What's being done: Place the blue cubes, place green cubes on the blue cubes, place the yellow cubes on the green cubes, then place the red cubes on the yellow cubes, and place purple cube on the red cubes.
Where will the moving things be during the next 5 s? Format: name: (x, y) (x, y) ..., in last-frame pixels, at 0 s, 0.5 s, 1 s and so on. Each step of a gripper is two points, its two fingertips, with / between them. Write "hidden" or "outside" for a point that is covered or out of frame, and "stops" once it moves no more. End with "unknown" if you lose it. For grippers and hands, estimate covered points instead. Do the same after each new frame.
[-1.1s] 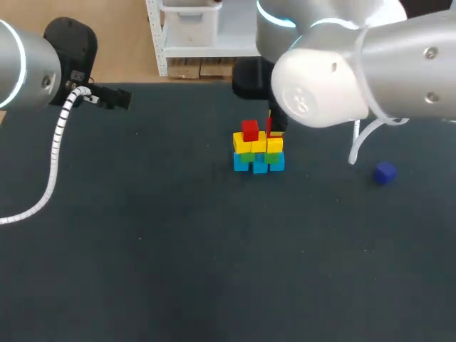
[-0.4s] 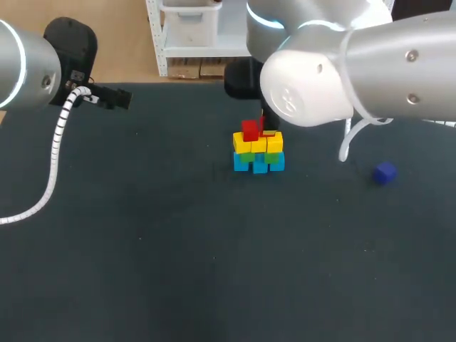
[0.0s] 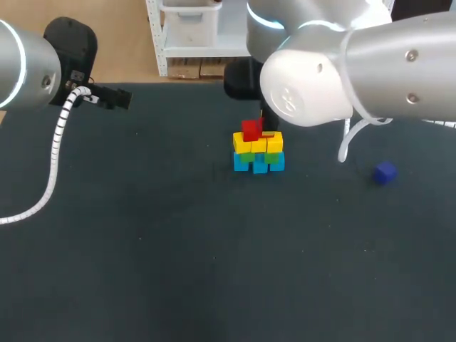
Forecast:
robot's right gripper: (268, 133)/(267, 121) (268, 134)/(267, 122) (268, 141)/(266, 119) (274, 131)/(274, 96) (325, 127)/(323, 92) (365, 162)/(357, 126) (389, 182)/(380, 146) (393, 189)/(385, 155) (391, 184)/(387, 161) (389, 177)/(386, 163) (389, 179)/(381, 147)

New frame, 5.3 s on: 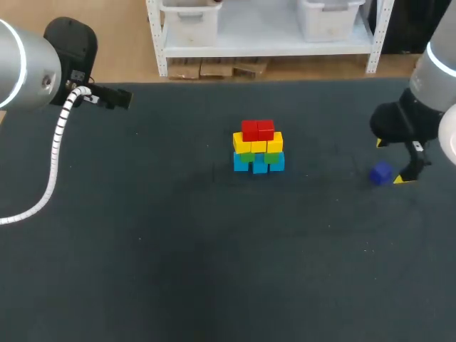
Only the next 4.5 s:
purple cube: (380, 173) (380, 173) (380, 173) (376, 167) (355, 136) (319, 109) (283, 108) (267, 114) (259, 119) (258, 121)
robot's right gripper: (398, 181)/(382, 147) (391, 183)/(372, 151) (385, 174)/(378, 162) (384, 171)/(379, 160) (362, 139)/(363, 128) (325, 107)/(326, 95) (280, 105)/(279, 94) (266, 117)/(264, 106) (263, 121)/(261, 110) (262, 123)/(260, 112)

